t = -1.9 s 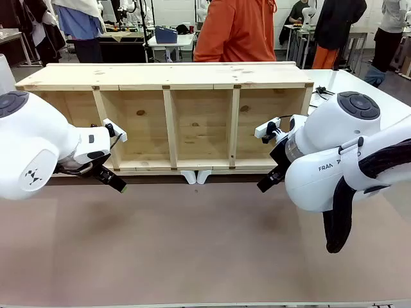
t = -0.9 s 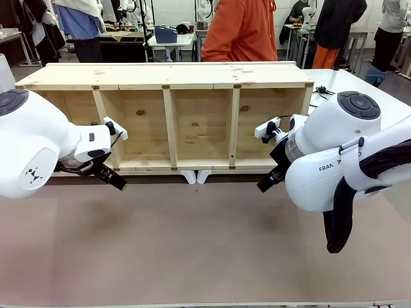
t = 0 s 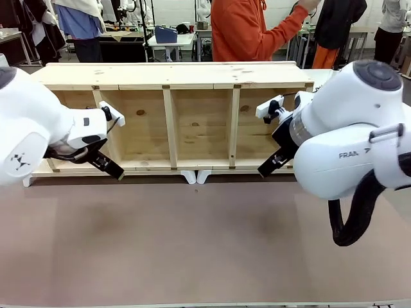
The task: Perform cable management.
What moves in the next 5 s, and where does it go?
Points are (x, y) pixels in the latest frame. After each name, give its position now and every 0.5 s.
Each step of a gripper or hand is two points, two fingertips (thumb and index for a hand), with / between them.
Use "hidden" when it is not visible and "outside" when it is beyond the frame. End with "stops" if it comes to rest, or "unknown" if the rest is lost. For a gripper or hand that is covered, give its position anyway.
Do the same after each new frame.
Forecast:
black power cable with plug: (320, 94) hidden (320, 94) (320, 94) (320, 94) (320, 94) (317, 93) (294, 61) (245, 40) hidden hidden
hand on the left: (315, 1)/(320, 0) outside (306, 1)/(311, 0) outside outside outside outside (284, 28)/(290, 31) (235, 32)/(239, 36) outside outside
hand on the right: outside outside outside outside (319, 85)/(325, 86) (319, 91)/(325, 91) (314, 91)/(319, 90) (290, 36)/(293, 39) (240, 25)/(239, 36) outside outside
robot's left gripper: (123, 177)/(101, 163) (112, 153)/(85, 137) (97, 135)/(65, 118) (91, 126)/(57, 112) stops
robot's right gripper: (285, 158)/(262, 174) (300, 135)/(272, 153) (320, 114)/(287, 134) (331, 108)/(296, 125) stops

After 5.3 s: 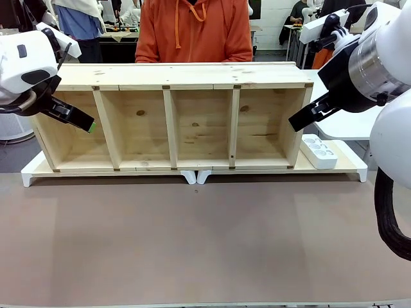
black power cable with plug: hidden hidden hidden hidden hidden (161, 177) (161, 179) (163, 186) (159, 187) (153, 191) (152, 199)

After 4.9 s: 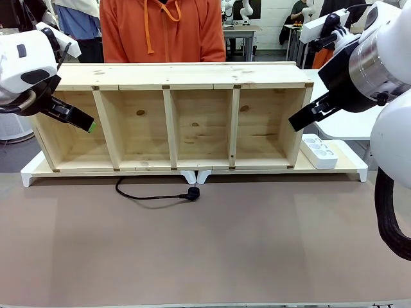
black power cable with plug: (153, 197) (148, 205) stops
robot's right gripper: (329, 108)/(294, 126) (329, 108)/(294, 126) (329, 108)/(294, 126) (329, 108)/(294, 126) (329, 108)/(294, 126) (295, 104)/(264, 127) (247, 122)/(227, 149) (218, 138)/(204, 164) (198, 153)/(187, 178) (192, 162)/(182, 186) (191, 161)/(182, 186)

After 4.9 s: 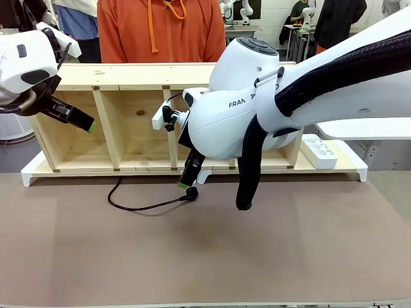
robot's right gripper: (192, 161)/(182, 185) (191, 163)/(181, 187) (175, 183)/(170, 206) (178, 189)/(176, 210) (179, 188)/(181, 208) (181, 190)/(184, 210) (184, 189)/(186, 209) (184, 191)/(186, 207) (185, 193)/(186, 206) (185, 194)/(187, 207) (185, 196)/(187, 207)

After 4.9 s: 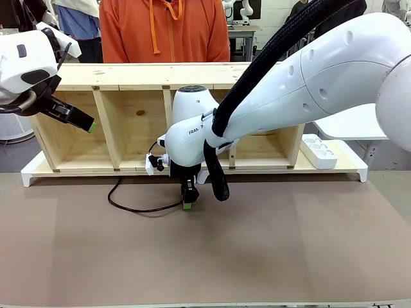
black power cable with plug: (147, 209) (147, 207) (145, 204) (142, 202) (139, 199) (138, 198) (139, 197) (139, 197) (139, 198) (152, 206) (174, 211)
robot's right gripper: (185, 195)/(187, 208) (188, 200)/(189, 202) (188, 198)/(189, 204) (183, 197)/(182, 201) (176, 199)/(175, 201) (174, 199)/(170, 204) (175, 200)/(170, 206) (175, 199)/(170, 206) (175, 199)/(170, 206) (183, 210)/(177, 217) (203, 219)/(196, 227)

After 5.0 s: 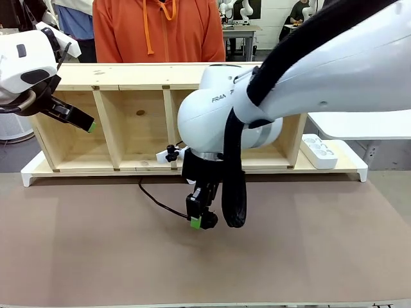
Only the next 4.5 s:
black power cable with plug: (174, 211) (188, 218) (195, 222) (195, 224) (197, 234) (205, 238) (224, 222) (256, 202) (281, 193) (287, 193)
robot's right gripper: (203, 219)/(196, 227) (220, 232)/(213, 240) (229, 239)/(221, 248) (228, 239)/(220, 248) (234, 260)/(226, 270) (245, 259)/(236, 271) (272, 248)/(261, 259) (315, 228)/(301, 235) (362, 223)/(346, 227) (369, 222)/(353, 226)

